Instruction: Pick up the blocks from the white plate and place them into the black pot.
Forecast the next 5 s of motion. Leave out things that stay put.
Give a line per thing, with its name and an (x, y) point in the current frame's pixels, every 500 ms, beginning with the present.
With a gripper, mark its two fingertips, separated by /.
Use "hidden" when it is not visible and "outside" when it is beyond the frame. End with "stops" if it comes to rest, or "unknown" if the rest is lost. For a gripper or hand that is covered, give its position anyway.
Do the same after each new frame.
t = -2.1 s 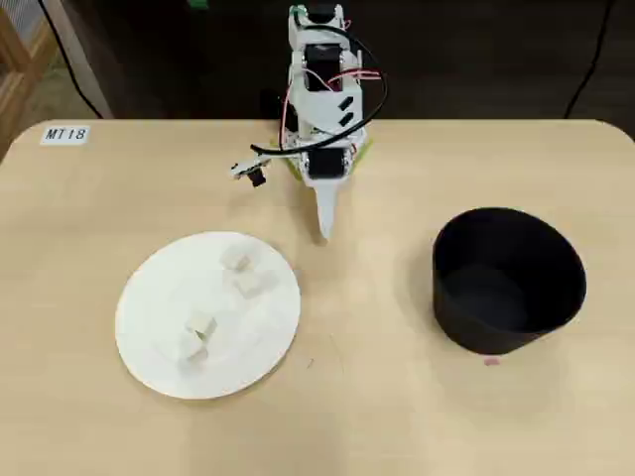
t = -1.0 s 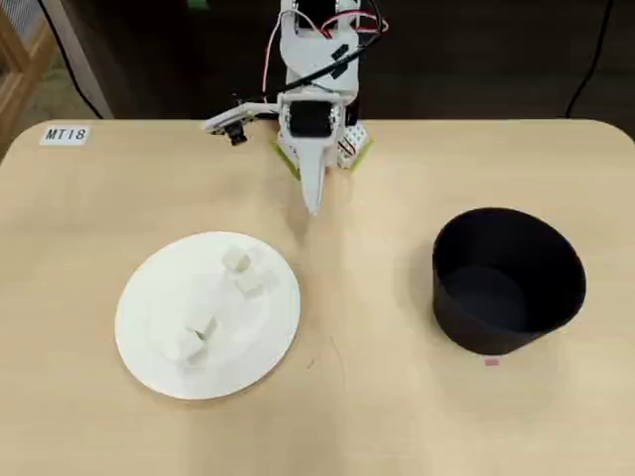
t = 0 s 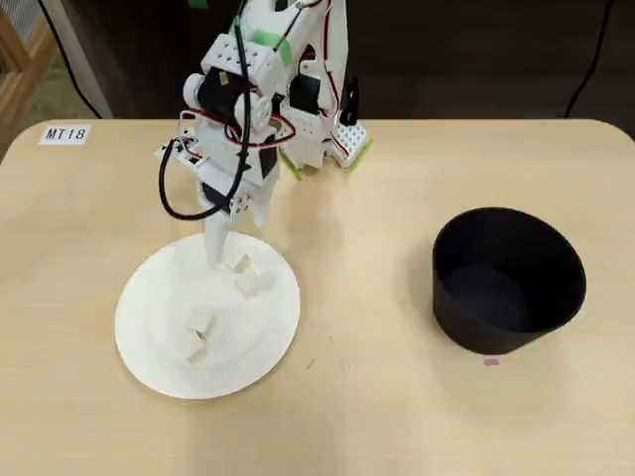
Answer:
white cube: (236, 260) (236, 260) (241, 256) (257, 257) (277, 264) (500, 248) (525, 278) (518, 289) (510, 300) stops
gripper: (256, 222)/(218, 258) (253, 228)/(219, 265) (252, 235)/(235, 252) (235, 250)/(224, 260) (270, 264)/(261, 270) (483, 258)/(493, 259) (511, 259)/(540, 259) (473, 253)/(475, 253) (304, 258)/(304, 258) (265, 254)/(262, 256) (264, 255)/(234, 278)

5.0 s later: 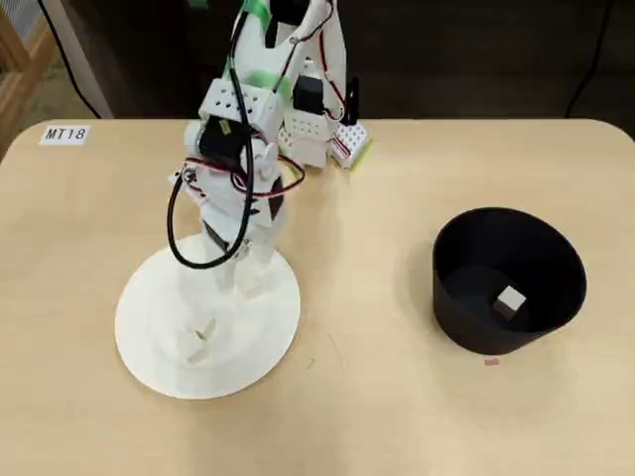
white cube: (249, 285) (248, 286) (238, 290) (291, 269) (455, 212) hidden hidden hidden (485, 296) stops
gripper: (264, 255)/(234, 278) (255, 281)/(227, 303) (251, 291)/(239, 301) (285, 284)/(278, 291) (473, 207)/(485, 205) (500, 250)/(517, 251) (510, 269)/(529, 273) (483, 257)/(502, 263) (482, 257)/(511, 267) (421, 285)/(421, 285) (240, 303)/(240, 303)

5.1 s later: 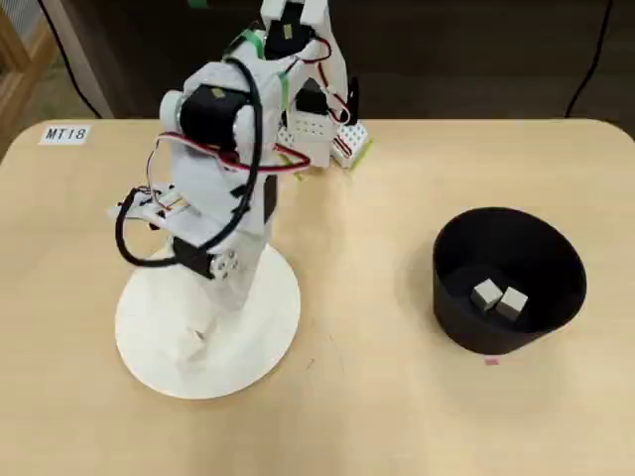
white cube: (190, 346) (190, 346) (190, 346) (190, 346) (195, 345) (180, 364) (277, 364) (485, 279) (516, 236) (503, 283) (490, 331)
gripper: (234, 306)/(234, 306) (229, 320)/(198, 342) (206, 325)/(164, 352) (207, 330)/(168, 356) (210, 331)/(185, 348) (196, 343)/(181, 353) (258, 347)/(255, 356) (502, 243)/(522, 249) (506, 227)/(524, 234) (494, 261)/(512, 270) (496, 249)/(505, 253)

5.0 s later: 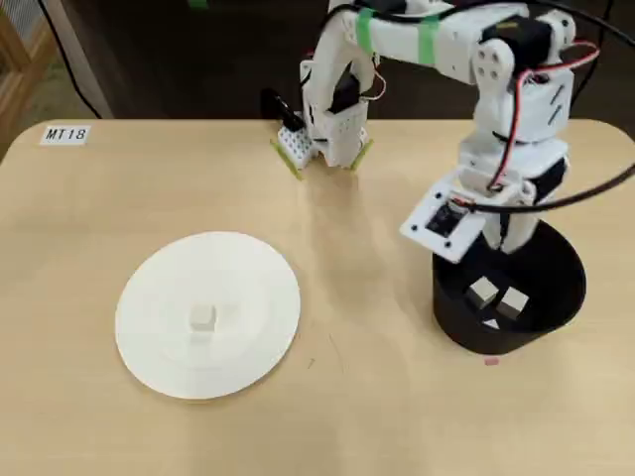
white cube: (202, 318) (202, 318) (202, 318) (202, 318) (202, 318) (202, 318) (202, 318) (216, 328) (400, 272) (505, 259) (500, 304)
gripper: (496, 249)/(505, 253) (302, 215)/(302, 215) (243, 261)/(243, 261) (203, 275)/(203, 275) (206, 284)/(193, 332) (208, 298)/(195, 345) (205, 306)/(198, 333) (195, 314)/(190, 328) (443, 279)/(460, 282) (497, 266)/(513, 270) (503, 279)/(558, 291)

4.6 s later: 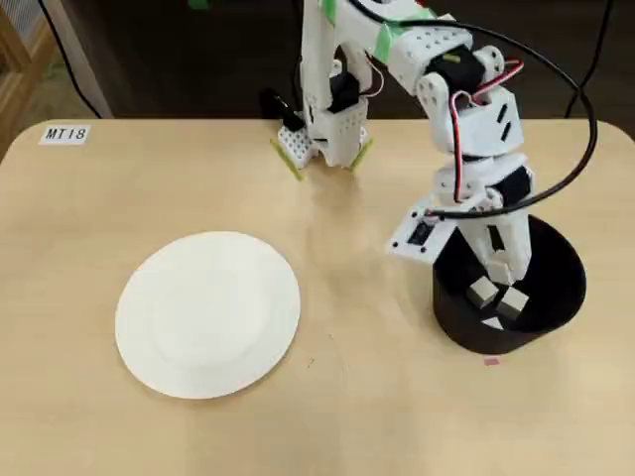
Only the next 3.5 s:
white cube: (501, 269) (500, 312) (494, 308) stops
gripper: (499, 274)/(516, 277) (501, 278)/(565, 292) (448, 235)/(448, 235) (344, 210)/(344, 210) (337, 235)/(337, 235) (330, 244)/(330, 244) stops

